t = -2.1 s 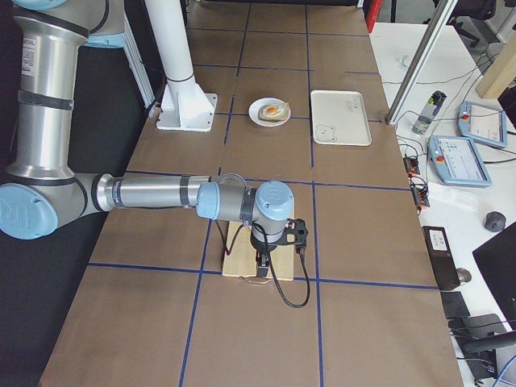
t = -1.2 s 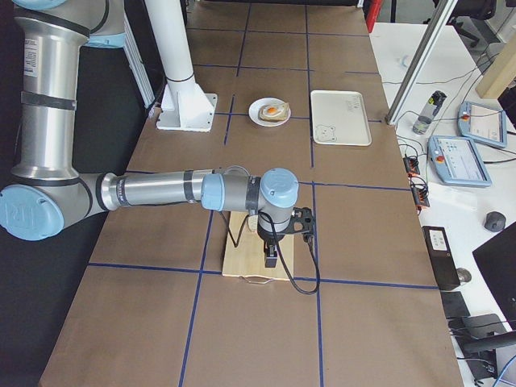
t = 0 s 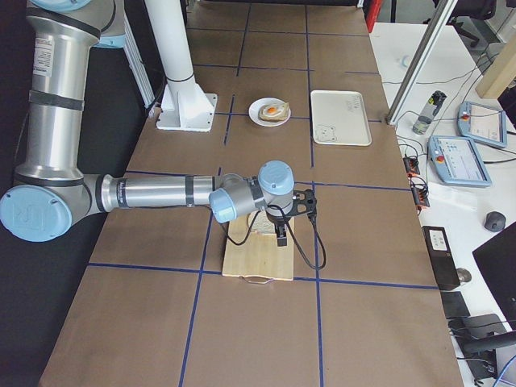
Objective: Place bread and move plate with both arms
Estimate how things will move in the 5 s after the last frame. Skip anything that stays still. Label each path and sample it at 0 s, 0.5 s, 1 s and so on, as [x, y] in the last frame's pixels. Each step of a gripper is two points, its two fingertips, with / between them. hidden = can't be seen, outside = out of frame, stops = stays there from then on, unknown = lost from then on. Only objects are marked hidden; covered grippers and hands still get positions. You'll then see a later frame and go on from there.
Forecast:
robot's right gripper: [280, 216]/[282, 241] [279, 217]/[279, 242] [273, 216]/[275, 240] [271, 218]/[273, 240] [269, 223]/[270, 242] [270, 223]/[271, 238] [271, 223]/[272, 236] [270, 225]/[271, 234] [270, 227]/[271, 233] [271, 228]/[271, 229] [274, 203]/[274, 204]

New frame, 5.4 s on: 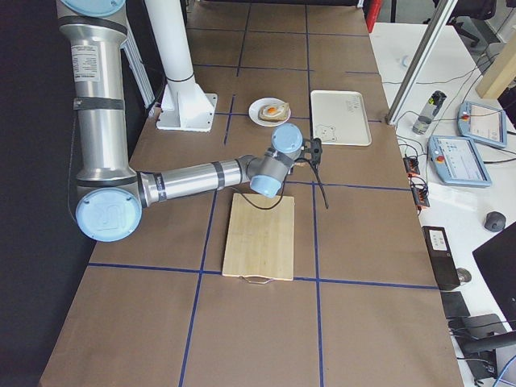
robot's right gripper: [290, 163]/[290, 164] [294, 120]/[294, 120] [284, 99]/[284, 100] [276, 101]/[276, 101] [273, 109]/[273, 109] [272, 112]/[271, 112] [273, 111]/[273, 111] [274, 112]/[274, 112] [275, 106]/[274, 116] [289, 105]/[287, 123] [297, 124]/[300, 141]

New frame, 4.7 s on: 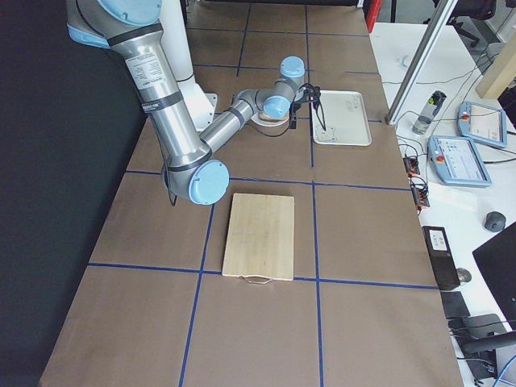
robot's left gripper: outside/[298, 1] [303, 4]/[298, 11] [296, 23]/[292, 29] [284, 47]/[283, 49] [273, 72]/[274, 72] [271, 90]/[273, 87] [267, 98]/[269, 93] [266, 102]/[268, 98] [267, 104]/[268, 102] stops
robot's right gripper: [295, 112]/[294, 130] [298, 138]/[303, 154] [292, 186]/[303, 206] [274, 219]/[285, 244] stops

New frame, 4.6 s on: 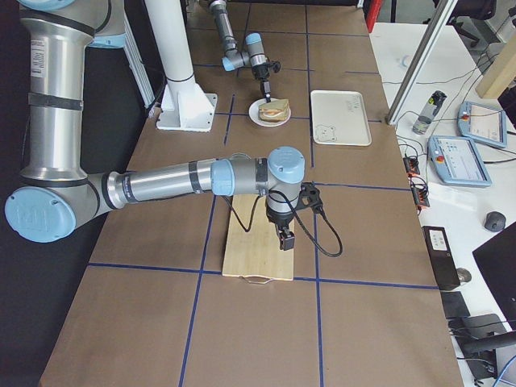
plain bread slice: [274, 106] [275, 103] [275, 101] [276, 98] [291, 91] [318, 94] [342, 98] [343, 101] stops
white plate with egg toast: [269, 112] [270, 110] [270, 107] [271, 105] [287, 99] [316, 102] [341, 106] [342, 108] stops
robot's left gripper: [268, 105]/[268, 105] [268, 106]/[269, 105] [268, 103]/[268, 103] [268, 97]/[268, 97] [281, 91]/[281, 91] [311, 93]/[312, 93] [332, 98]/[332, 98] [334, 101]/[335, 101] [332, 102]/[336, 99] [331, 91]/[339, 85] [331, 70]/[338, 68]

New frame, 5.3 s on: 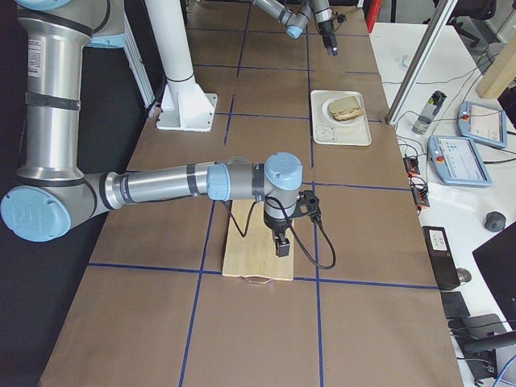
robot's left gripper: [329, 56]/[333, 57] [323, 29]/[321, 36] [307, 2]/[303, 10] outside/[283, 1] outside stops
robot's right gripper: [272, 227]/[279, 253] [269, 232]/[275, 259] stops

